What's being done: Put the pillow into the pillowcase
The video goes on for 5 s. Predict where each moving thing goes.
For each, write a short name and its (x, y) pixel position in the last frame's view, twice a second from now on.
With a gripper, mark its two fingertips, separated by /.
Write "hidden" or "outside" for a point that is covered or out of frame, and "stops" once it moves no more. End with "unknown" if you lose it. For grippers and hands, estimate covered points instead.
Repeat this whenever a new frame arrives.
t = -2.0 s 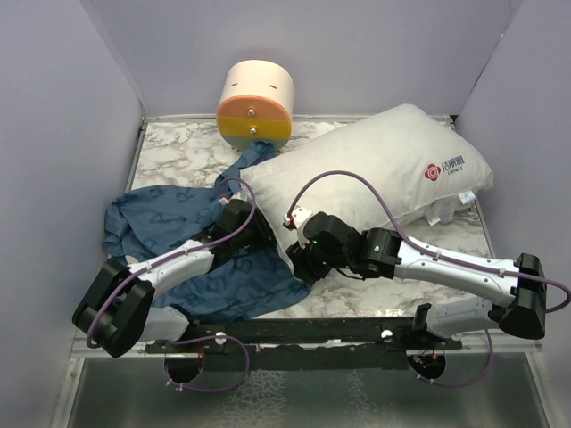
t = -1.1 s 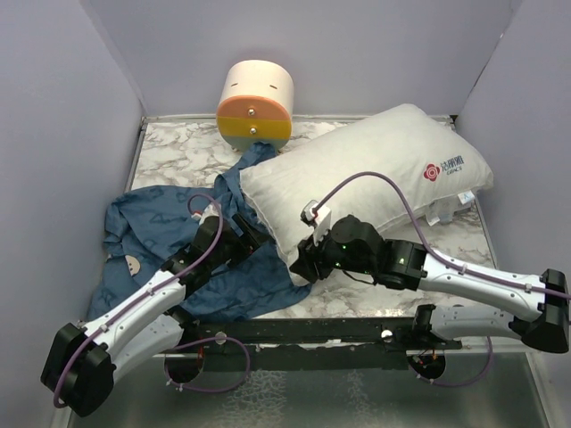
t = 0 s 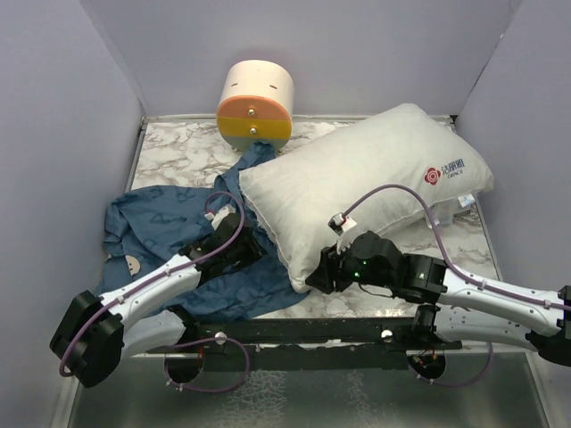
blue pillowcase: (198, 246) (198, 246) (198, 246) (198, 246) (198, 246) (198, 246) (198, 246) (197, 246) (196, 245) (192, 243) (188, 239)
robot's left gripper: (257, 257)/(266, 252) (265, 270)/(277, 264) (272, 269)/(285, 261) (276, 267)/(289, 258) (277, 268)/(290, 259) (277, 258)/(289, 251) (281, 264)/(293, 257) (282, 265)/(284, 264) (274, 255)/(274, 255) (273, 243)/(273, 243) (268, 243)/(268, 243)
robot's right gripper: (306, 279)/(315, 274) (299, 282)/(310, 274) (276, 255)/(299, 239) (297, 240)/(304, 237) (300, 218)/(301, 217) (297, 220)/(299, 219) (300, 220)/(302, 220) (304, 221)/(305, 221) (307, 229)/(308, 228) (299, 229)/(300, 229) (301, 225)/(302, 224)

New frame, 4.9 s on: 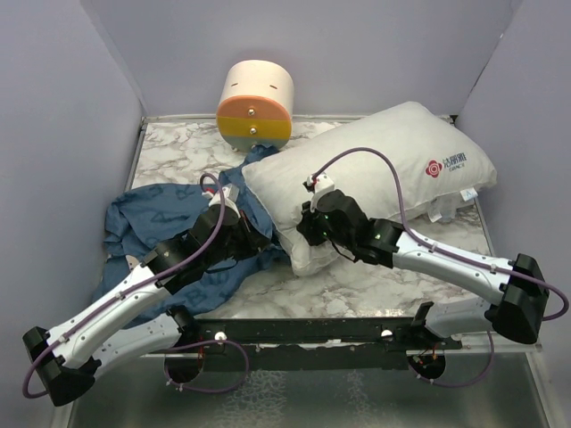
robot's left gripper: (270, 241)/(270, 241) (263, 264)/(263, 264) (268, 269)/(268, 269) (269, 271)/(269, 271) (244, 281)/(263, 273) (225, 228)/(248, 219) (228, 205)/(245, 196) (238, 200)/(244, 197) (243, 190)/(243, 190) (245, 180)/(245, 180) (250, 181)/(250, 181)
robot's right gripper: (299, 225)/(300, 225) (305, 230)/(306, 229) (290, 251)/(298, 240) (272, 240)/(283, 208) (266, 233)/(281, 205) (267, 229)/(284, 202) (269, 219)/(289, 195) (261, 208)/(281, 185) (249, 182)/(269, 160) (254, 185)/(272, 164) (265, 186)/(279, 169)

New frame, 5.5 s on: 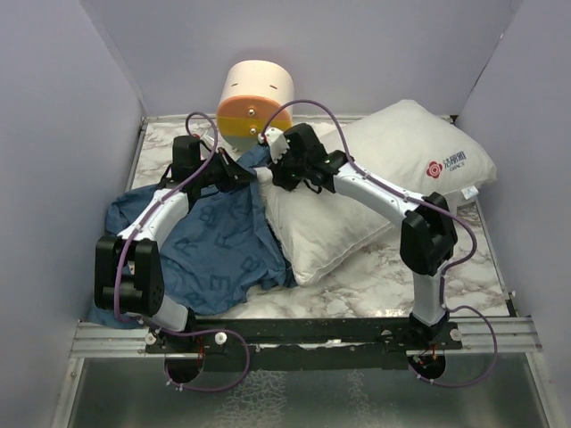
white pillow: (370, 180) (365, 183) (364, 183) (363, 183) (363, 183) (363, 183) (363, 183) (363, 183) (363, 183) (362, 180) (360, 174)
robot's left gripper: (255, 176)/(255, 176) (260, 151)/(260, 151) (259, 161)/(271, 151) (224, 165)/(244, 152) (241, 216)/(250, 204) (261, 241)/(271, 231) (264, 246)/(270, 241) (263, 249)/(270, 244) (266, 247)/(268, 245) (267, 242)/(267, 242) (272, 241)/(272, 241)
robot's right gripper: (272, 183)/(273, 182) (263, 169)/(265, 168) (264, 173)/(275, 163) (277, 179)/(287, 155) (304, 232)/(311, 209) (306, 247)/(313, 226) (299, 266)/(306, 243) (289, 277)/(304, 257) (292, 267)/(306, 259) (295, 251)/(297, 251) (280, 230)/(281, 230)

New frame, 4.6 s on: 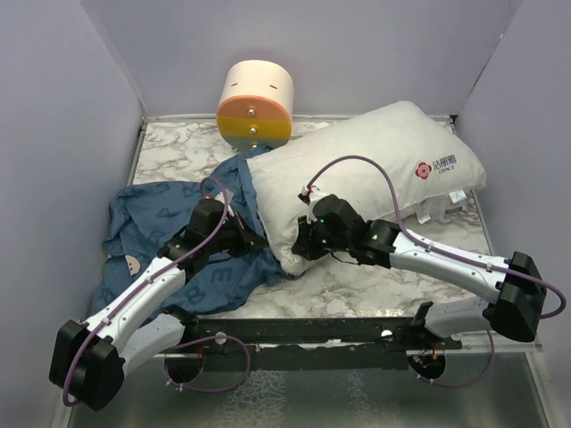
robot's left gripper: (268, 243)/(268, 243) (274, 238)/(274, 238) (281, 228)/(281, 228) (279, 245)/(279, 245) (281, 229)/(284, 227) (251, 216)/(269, 209) (221, 176)/(239, 166) (220, 155)/(233, 141) (203, 162)/(215, 146) (232, 174)/(245, 160) (238, 177)/(252, 166)
robot's right gripper: (293, 248)/(295, 247) (277, 228)/(278, 227) (274, 218)/(275, 218) (267, 214)/(268, 214) (268, 240)/(269, 239) (275, 233)/(286, 217) (261, 196)/(280, 171) (277, 168)/(303, 151) (247, 133)/(273, 120) (264, 166)/(282, 157) (280, 178)/(282, 177)

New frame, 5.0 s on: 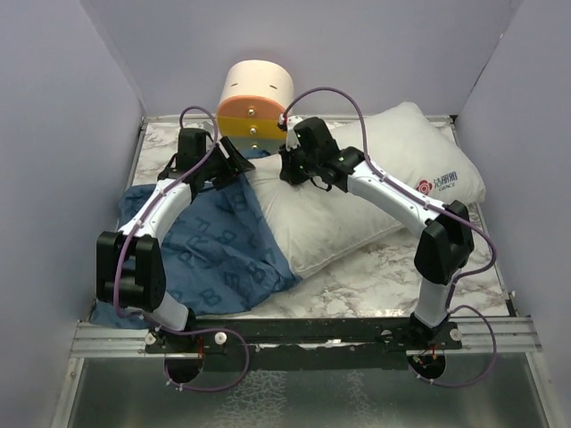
white pillow: (362, 188) (362, 189) (362, 190) (364, 190) (369, 190) (374, 191) (376, 190) (376, 188) (376, 188) (375, 187) (374, 183)
blue pillowcase: (194, 248) (197, 250) (199, 249) (202, 247) (204, 245) (206, 243) (206, 241) (205, 240) (205, 240) (202, 237) (195, 230)
robot's left gripper: (238, 177)/(252, 166) (238, 187)/(250, 181) (244, 190)/(245, 189) (255, 160)/(255, 160) (297, 155)/(297, 155) (304, 168)/(305, 167) (262, 146)/(283, 136) (238, 174)/(251, 163) (275, 236)/(290, 227) (291, 245)/(292, 244) (304, 231)/(304, 230)
robot's right gripper: (280, 177)/(282, 177) (281, 182)/(282, 182) (280, 184)/(281, 184) (284, 184)/(285, 184) (285, 186)/(286, 185) (293, 185)/(301, 181) (304, 189)/(318, 169) (315, 225)/(326, 206) (320, 244)/(333, 232) (319, 249)/(330, 244) (298, 229)/(299, 229)

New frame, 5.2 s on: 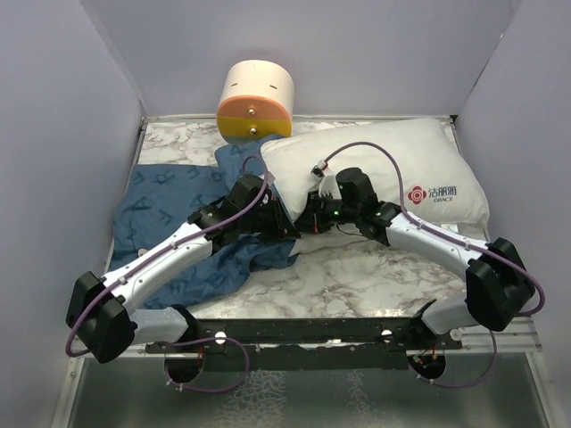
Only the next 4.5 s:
white pillow: (374, 182) (372, 184) (372, 185) (372, 192) (375, 200) (377, 202) (378, 204) (379, 205) (381, 204) (383, 195)
blue pillowcase: (192, 226) (195, 227) (195, 229) (195, 232) (198, 234) (198, 235) (202, 235) (205, 238) (206, 238) (209, 198)
robot's left gripper: (297, 238)/(300, 236) (251, 201)/(275, 195) (241, 163)/(261, 151) (248, 160)/(267, 148) (259, 162)/(283, 155) (274, 189)/(290, 187) (287, 192)/(287, 192) (287, 203)/(288, 203) (290, 198)/(290, 198) (300, 147)/(300, 147)
robot's right gripper: (291, 228)/(292, 228) (302, 228)/(311, 213) (278, 155)/(302, 143) (305, 177)/(313, 174) (318, 201)/(321, 200) (321, 210)/(323, 209) (311, 193)/(329, 178) (294, 158)/(320, 147) (316, 169)/(317, 168) (338, 129)/(340, 128)

